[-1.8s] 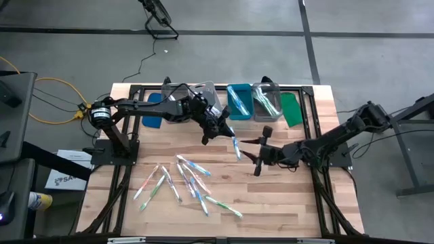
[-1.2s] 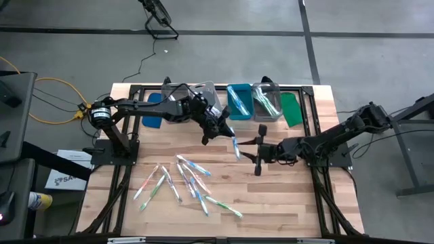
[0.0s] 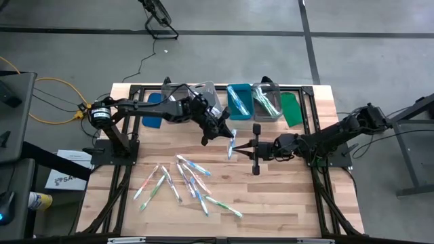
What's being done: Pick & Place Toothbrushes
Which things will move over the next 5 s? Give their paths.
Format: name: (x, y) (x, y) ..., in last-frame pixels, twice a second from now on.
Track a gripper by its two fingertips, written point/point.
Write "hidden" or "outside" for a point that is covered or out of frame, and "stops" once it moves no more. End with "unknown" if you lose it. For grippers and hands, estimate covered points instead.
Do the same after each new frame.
blue wrapped toothbrush: (232, 144) (232, 144) (233, 144) (233, 144) (236, 128) (240, 102) (238, 91) (231, 92) (233, 96) (236, 99) (236, 99)
robot's left gripper: (233, 137)/(233, 137) (233, 137)/(233, 137) (233, 137)/(233, 137) (233, 138)/(232, 138) (219, 120)/(216, 124) (210, 120)/(210, 122) (206, 125)/(206, 126) stops
robot's right gripper: (233, 150)/(233, 150) (235, 150)/(236, 143) (229, 153)/(229, 144) (230, 146)/(230, 145) (233, 134)/(233, 133) (237, 103)/(238, 102) (237, 89)/(237, 88) (230, 92)/(231, 91) (232, 97)/(233, 97) (236, 97)/(237, 96) (237, 98)/(238, 97)

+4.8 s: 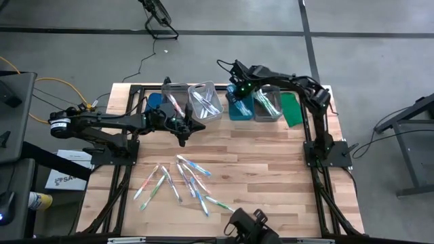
robot's right gripper: (236, 99)/(237, 99) (238, 97)/(238, 97) (235, 97)/(240, 95) (235, 95)/(239, 92) (236, 90)/(236, 90) (235, 94)/(235, 94) (235, 99)/(235, 99) (235, 93)/(235, 93) (238, 95)/(238, 95) (239, 94)/(239, 94) (243, 113)/(243, 113)

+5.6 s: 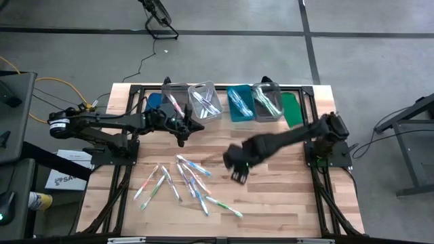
green wrapped toothbrush: (224, 207) (224, 207) (224, 207) (224, 207) (224, 206) (229, 204) (238, 201) (242, 175) (247, 149) (252, 124) (258, 103)
robot's right gripper: (240, 167)/(244, 160) (235, 199)/(237, 191) (234, 213)/(236, 204) (233, 213)/(234, 205) (232, 212)/(234, 205) (236, 213)/(236, 212) (247, 204)/(247, 204) (262, 180)/(262, 180) (264, 159)/(264, 159) (263, 126)/(263, 126) (274, 108)/(274, 107)

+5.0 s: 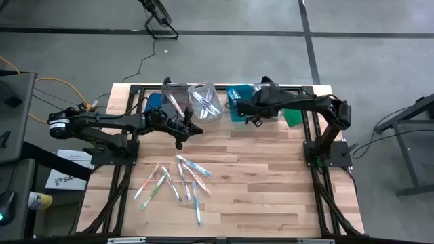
robot's right gripper: (274, 108)/(274, 107) (278, 104)/(278, 104) (274, 105)/(274, 105) (274, 104)/(274, 104) (274, 106)/(274, 106) (272, 109)/(275, 107) (270, 105)/(277, 102) (267, 100)/(267, 100) (267, 102)/(267, 102) (269, 97)/(269, 97) (268, 108)/(268, 108)

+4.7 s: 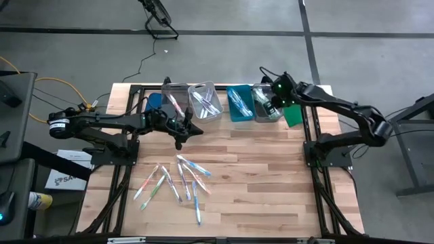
blue wrapped toothbrush: (194, 165) (194, 165) (194, 165) (194, 165) (194, 165) (194, 165) (194, 165) (194, 165) (199, 163) (210, 153) (217, 140)
robot's left gripper: (204, 131)/(203, 132) (201, 132)/(201, 133) (197, 136)/(196, 138) (195, 145)/(190, 152) (193, 154)/(189, 160) (191, 156)/(187, 162) (188, 155)/(183, 161) (187, 157)/(184, 161) (189, 155)/(189, 156) (203, 145)/(203, 145) (209, 132)/(209, 133)
robot's right gripper: (272, 102)/(272, 102) (265, 120)/(265, 120) (260, 149)/(260, 149) (261, 153)/(261, 153) (261, 153)/(261, 153) (261, 153)/(261, 153) (261, 153)/(261, 153) (261, 153)/(261, 153) (261, 153)/(261, 153) (259, 154)/(259, 154) (246, 152)/(247, 148)

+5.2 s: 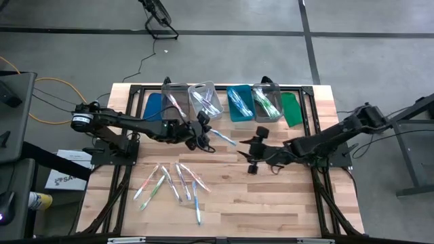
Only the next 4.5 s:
blue wrapped toothbrush: (220, 135) (223, 131) (223, 130) (223, 130) (224, 131) (229, 127) (234, 121) (238, 114) (239, 106) (239, 102)
robot's left gripper: (211, 127)/(211, 127) (212, 123)/(212, 123) (212, 123)/(212, 123) (212, 123)/(212, 123) (214, 124)/(213, 127) (213, 122)/(211, 127) (204, 118)/(202, 124) (196, 119)/(196, 125) stops
robot's right gripper: (238, 151)/(240, 143) (227, 139)/(230, 132) (222, 133)/(224, 127) (222, 131)/(223, 129) (222, 132)/(223, 130) (225, 132)/(225, 130) (231, 125)/(232, 123) (239, 117)/(240, 116) (242, 107)/(243, 106) (241, 101)/(242, 101)

